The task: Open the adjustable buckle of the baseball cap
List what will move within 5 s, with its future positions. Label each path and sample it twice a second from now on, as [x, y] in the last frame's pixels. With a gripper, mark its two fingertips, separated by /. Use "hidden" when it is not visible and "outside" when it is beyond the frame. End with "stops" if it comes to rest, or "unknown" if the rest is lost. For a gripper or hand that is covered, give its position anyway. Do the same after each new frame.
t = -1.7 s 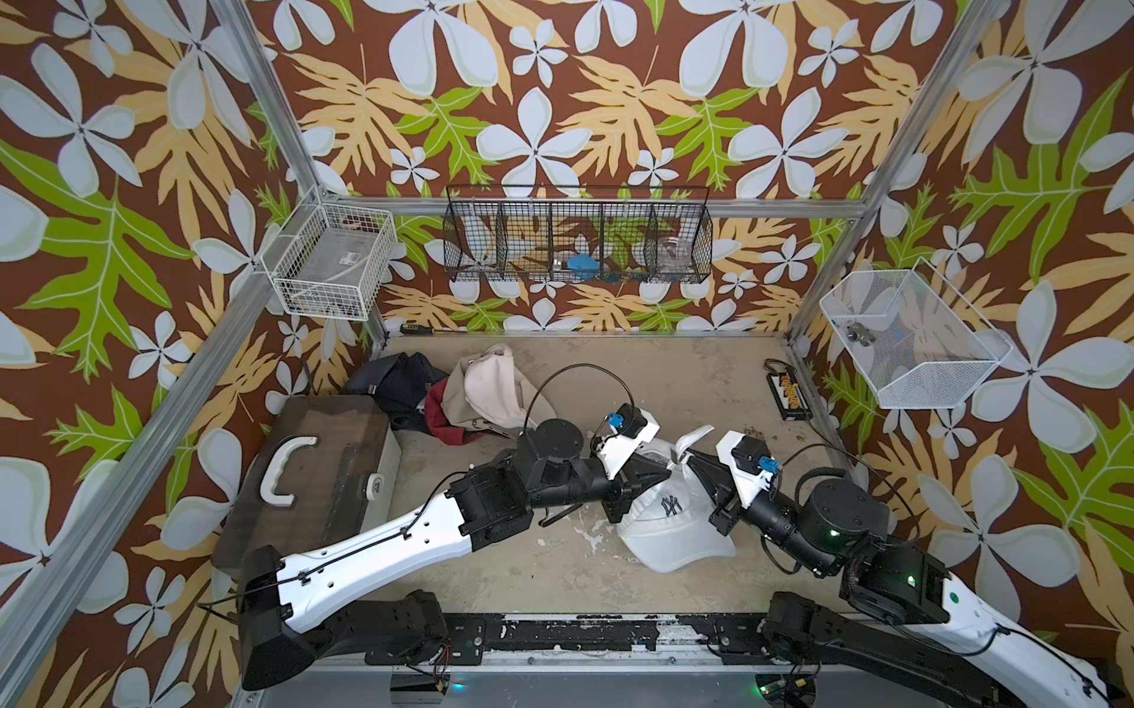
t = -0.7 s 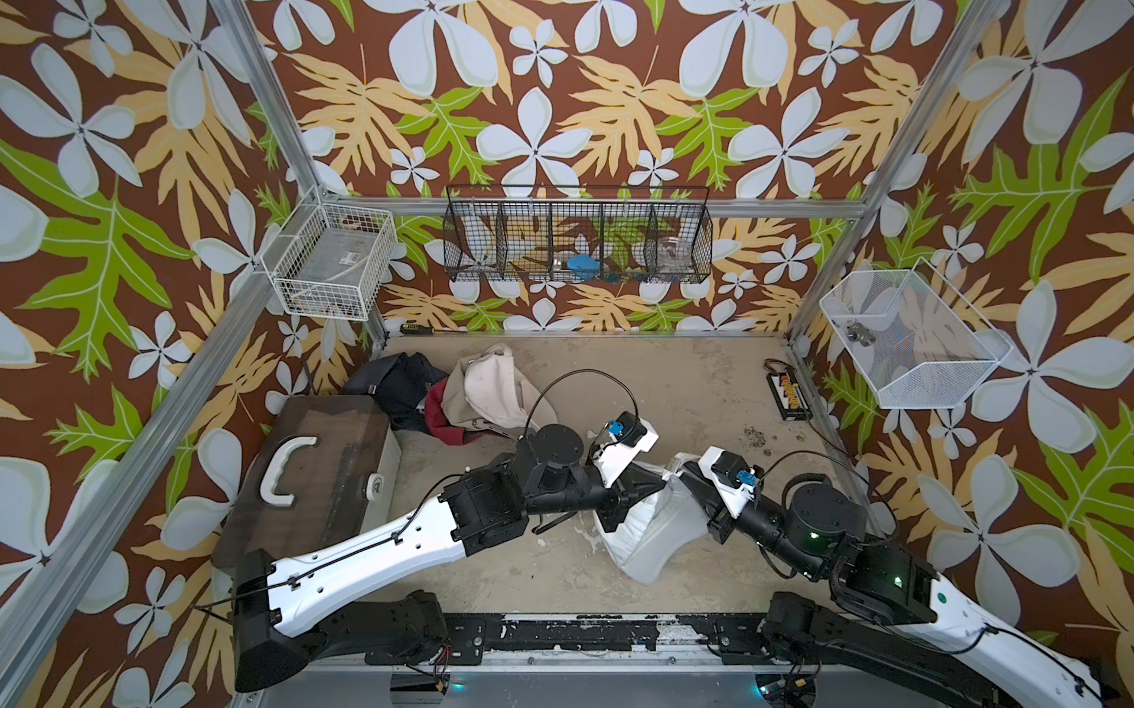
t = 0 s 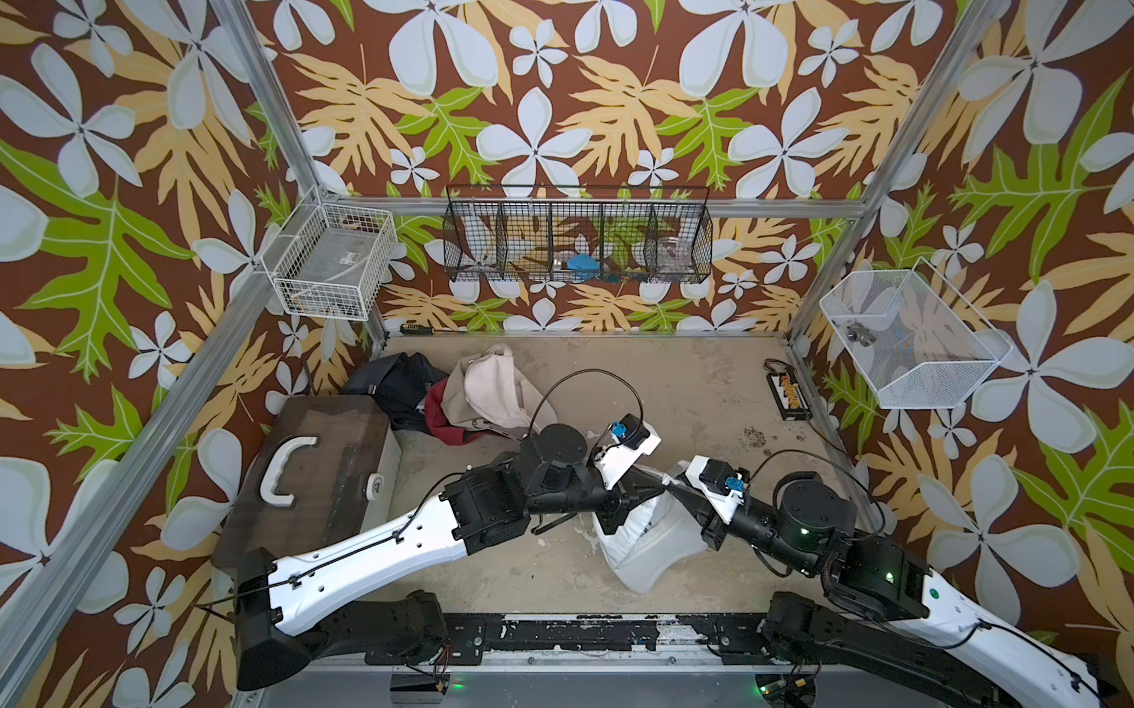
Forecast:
white baseball cap: [656, 529] [657, 525] [660, 517] [667, 504] [670, 495] [665, 483] [658, 470] [650, 453] [649, 428] [649, 413] [661, 413]
robot's left gripper: [663, 487]/[664, 489] [666, 490]/[667, 492] [663, 495]/[664, 496] [655, 498]/[656, 500] [646, 497]/[647, 499] [619, 480]/[619, 481] [609, 445]/[610, 447] [590, 407]/[592, 407] [594, 376]/[595, 377] [595, 354]/[597, 354] [580, 337]/[609, 345]
robot's right gripper: [662, 483]/[668, 473] [667, 479]/[669, 476] [675, 471]/[677, 468] [683, 458]/[685, 456] [690, 448]/[692, 446] [697, 428]/[699, 426] [690, 420]/[692, 419] [693, 407]/[696, 406] [692, 384]/[694, 383] [693, 366]/[695, 366] [688, 358]/[701, 355]

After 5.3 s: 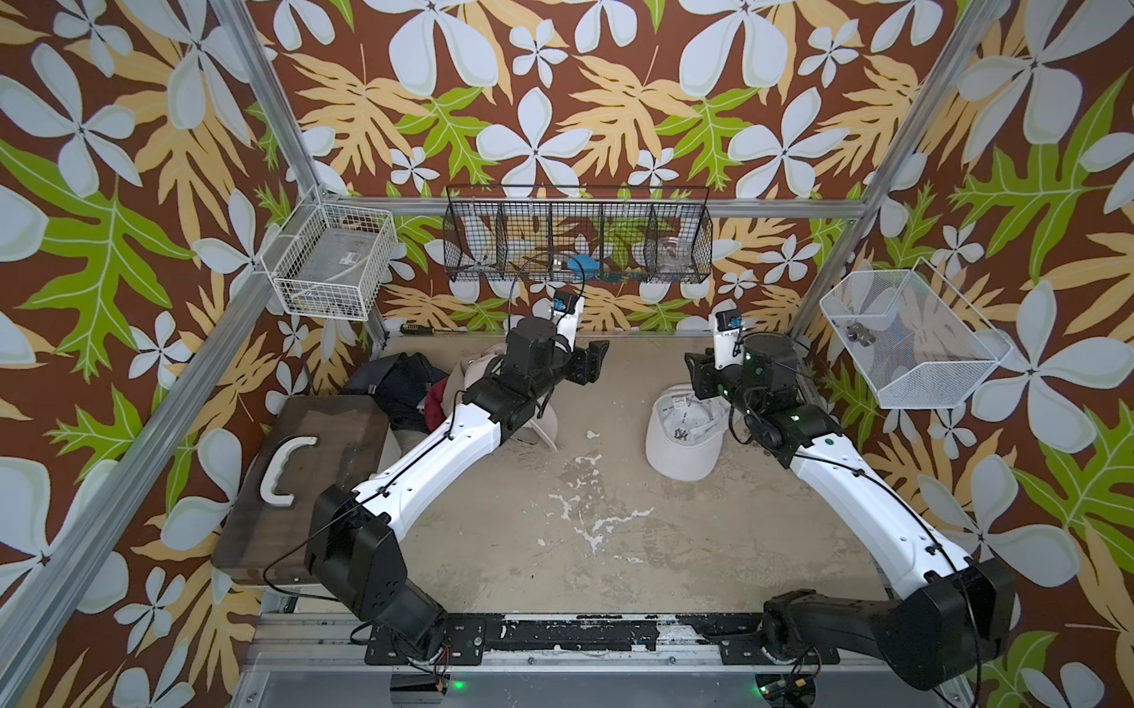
robot's left gripper: [575, 334]/[607, 343] [557, 341]/[592, 352] [477, 385]/[521, 387] [430, 423]/[477, 419] [436, 441]/[480, 440] [442, 432]/[485, 433] [449, 424]/[492, 428] [454, 422]/[496, 427] stops
robot's right gripper: [687, 356]/[707, 352] [696, 365]/[718, 361] [718, 403]/[746, 401] [718, 456]/[765, 458] [717, 453]/[764, 453] [719, 434]/[764, 435] [725, 418]/[769, 422] [722, 411]/[765, 415] [723, 421]/[767, 425] [729, 438]/[774, 444] [729, 429]/[776, 435]

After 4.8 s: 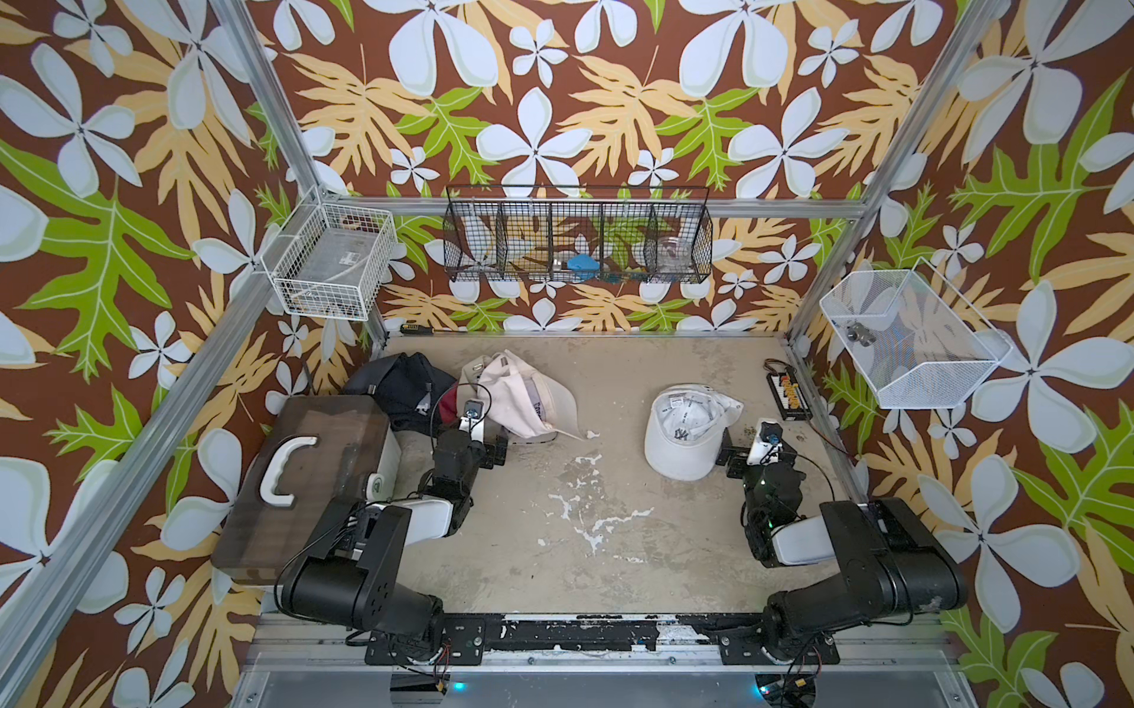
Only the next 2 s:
robot's left gripper: [459, 421]/[501, 428] [459, 421]/[501, 429] [440, 430]/[484, 432] [427, 435]/[472, 431] [426, 435]/[470, 430]

